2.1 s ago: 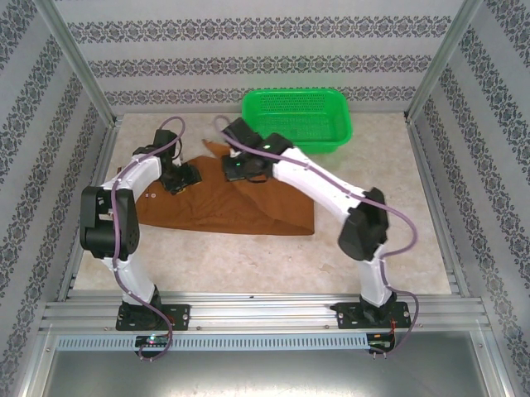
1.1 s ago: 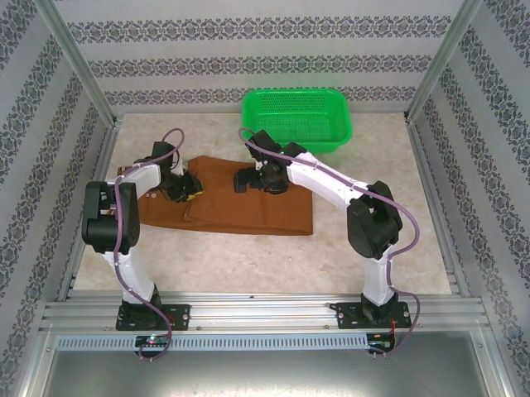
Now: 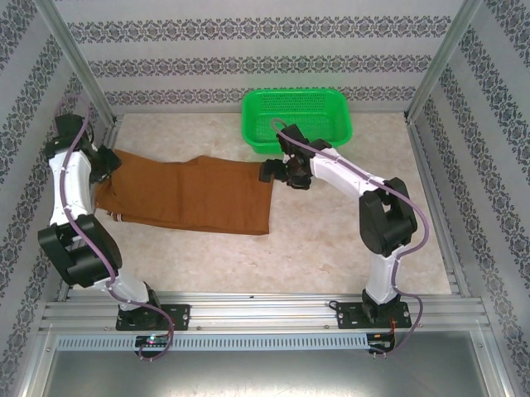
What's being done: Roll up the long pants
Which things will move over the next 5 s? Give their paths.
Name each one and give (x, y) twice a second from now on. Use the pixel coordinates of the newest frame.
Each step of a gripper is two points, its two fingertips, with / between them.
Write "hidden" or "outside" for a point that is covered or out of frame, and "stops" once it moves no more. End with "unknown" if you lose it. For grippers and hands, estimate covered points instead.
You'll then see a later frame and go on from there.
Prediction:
brown long pants: (185, 194) (189, 196) (198, 199) (228, 210) (229, 209) (229, 209) (229, 206) (229, 201) stops
robot's left gripper: (110, 174)/(117, 167) (148, 178)/(158, 171) (176, 187)/(176, 187) (213, 177)/(214, 177) (195, 162)/(222, 160) (219, 204)/(219, 204) (220, 208)/(220, 208) (207, 199)/(233, 199) (220, 212)/(227, 215) (213, 218)/(225, 225) (201, 218)/(213, 222)
robot's right gripper: (266, 179)/(293, 185) (259, 181)/(284, 185) (269, 187)/(270, 187) (279, 240)/(280, 240) (291, 217)/(317, 214) (286, 226)/(308, 225) (274, 243)/(275, 243) (271, 241)/(299, 234) (286, 232)/(315, 227) (272, 241)/(299, 238) (251, 238)/(269, 236)

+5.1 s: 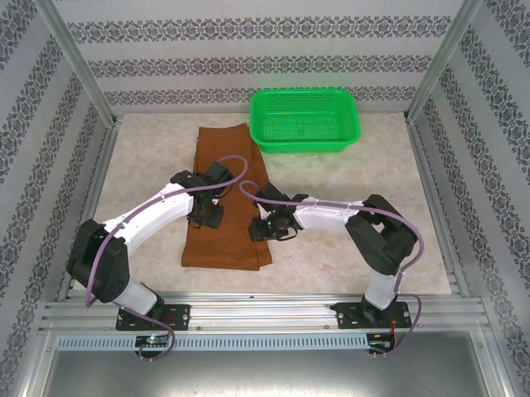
brown long pants: (229, 201) (245, 195) (248, 194) (250, 193) (253, 192) (253, 190) stops
robot's left gripper: (201, 218)/(213, 221) (214, 219)/(228, 224) (242, 243)/(253, 256) (238, 253)/(246, 266) (249, 256)/(250, 257) (261, 249)/(263, 250) (257, 234)/(261, 235) (251, 228)/(257, 230) (252, 206)/(261, 215) (262, 226)/(270, 238) (260, 231)/(267, 245)
robot's right gripper: (254, 237)/(262, 236) (283, 221)/(288, 221) (295, 209)/(320, 216) (298, 216)/(323, 224) (300, 215)/(324, 223) (307, 215)/(332, 222) (314, 216)/(315, 216) (296, 202)/(298, 203) (288, 201)/(288, 202) (291, 205)/(291, 205) (290, 206)/(291, 206)

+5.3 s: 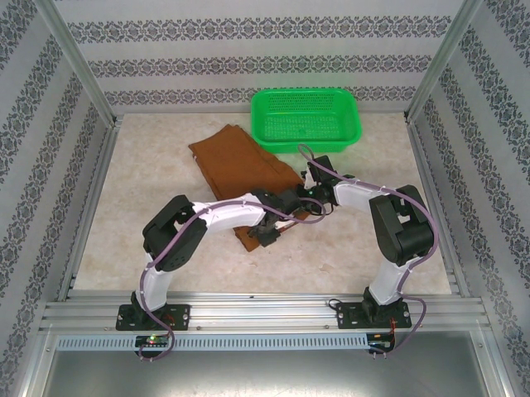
brown long pants: (252, 186) (253, 187) (258, 193) (254, 187) (248, 181) (243, 178) (246, 181) (251, 182) (257, 188) stops
robot's left gripper: (260, 232)/(264, 239) (262, 236)/(262, 236) (278, 230)/(278, 230) (261, 210)/(262, 210) (255, 204)/(255, 204) (230, 190)/(236, 189) (266, 214)/(268, 215) (255, 214)/(255, 214) (244, 211)/(256, 224) (260, 222)/(269, 241) (254, 219)/(262, 237)
robot's right gripper: (290, 206)/(290, 206) (296, 190)/(306, 194) (308, 178)/(321, 183) (302, 182)/(314, 187) (277, 175)/(283, 177) (260, 176)/(260, 176) (268, 184)/(268, 184) (274, 189)/(274, 190) (282, 197)/(283, 197) stops

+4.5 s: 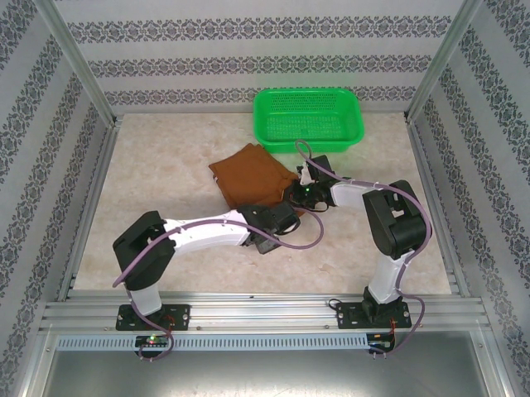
brown long pants: (258, 189) (258, 188) (267, 184) (282, 210) (272, 198) (271, 200) (266, 198) stops
green plastic basket: (309, 120) (310, 120) (325, 120) stops
robot's left gripper: (261, 222)/(269, 240) (254, 219)/(262, 238) (258, 222)/(259, 223) (272, 240)/(274, 241) (271, 215)/(271, 214) (261, 220)/(262, 219) (259, 220)/(260, 219) (239, 198)/(250, 201) (244, 218)/(252, 224) (248, 214)/(248, 214) (245, 212)/(265, 227)
robot's right gripper: (284, 199)/(285, 200) (284, 199)/(284, 199) (285, 196)/(287, 197) (304, 177)/(314, 182) (311, 177)/(319, 180) (291, 187)/(299, 190) (274, 187)/(276, 187) (264, 188)/(264, 189) (270, 194)/(270, 194) (275, 195)/(276, 196) (276, 197)/(276, 197)

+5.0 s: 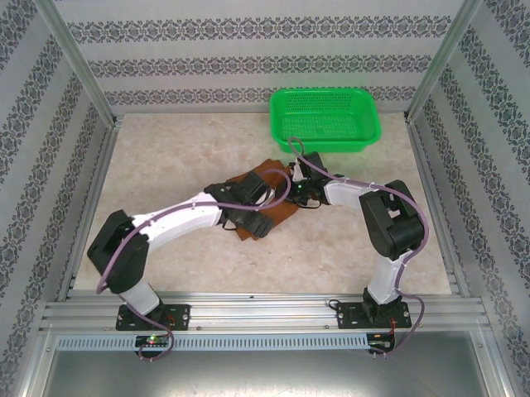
brown long pants: (263, 198) (264, 196) (264, 195) (273, 187) (285, 194) (297, 217) (303, 224) (296, 212) (287, 208) stops
robot's left gripper: (245, 212)/(265, 227) (255, 215)/(267, 237) (258, 214)/(269, 236) (263, 208)/(266, 214) (273, 217)/(275, 219) (282, 237)/(283, 239) (292, 240)/(293, 240) (281, 222)/(283, 221) (273, 220)/(274, 219) (268, 219)/(269, 218) (268, 219)/(269, 218)
robot's right gripper: (276, 197)/(276, 197) (276, 197)/(276, 197) (276, 197)/(277, 197) (282, 190)/(283, 190) (287, 188)/(295, 192) (319, 180)/(329, 187) (336, 182)/(349, 189) (324, 190)/(333, 194) (298, 189)/(300, 189) (284, 190)/(285, 191) (294, 188)/(320, 195)

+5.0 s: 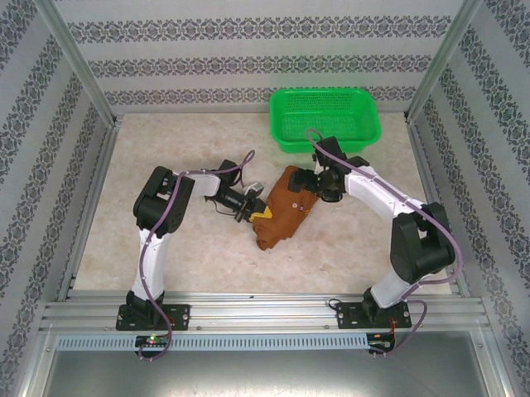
brown long pants: (287, 207) (281, 206) (274, 205) (270, 205) (262, 203) (255, 178) (268, 126) (299, 102) (311, 111) (319, 116) (320, 116)
robot's left gripper: (268, 219)/(269, 218) (267, 220)/(268, 218) (263, 218)/(264, 216) (261, 219)/(263, 217) (250, 200)/(256, 197) (229, 185)/(231, 184) (233, 186)/(233, 186) (235, 187)/(235, 187) (235, 188)/(235, 188) (209, 162)/(218, 160) (150, 184)/(172, 182)
robot's right gripper: (293, 188)/(320, 194) (282, 196)/(308, 201) (268, 196)/(295, 197) (276, 200)/(279, 200) (273, 199)/(278, 200) (269, 198)/(274, 200) (278, 110)/(282, 113) (326, 89)/(328, 93) (333, 113)/(335, 123) (321, 89)/(343, 106) (321, 172)/(353, 169)

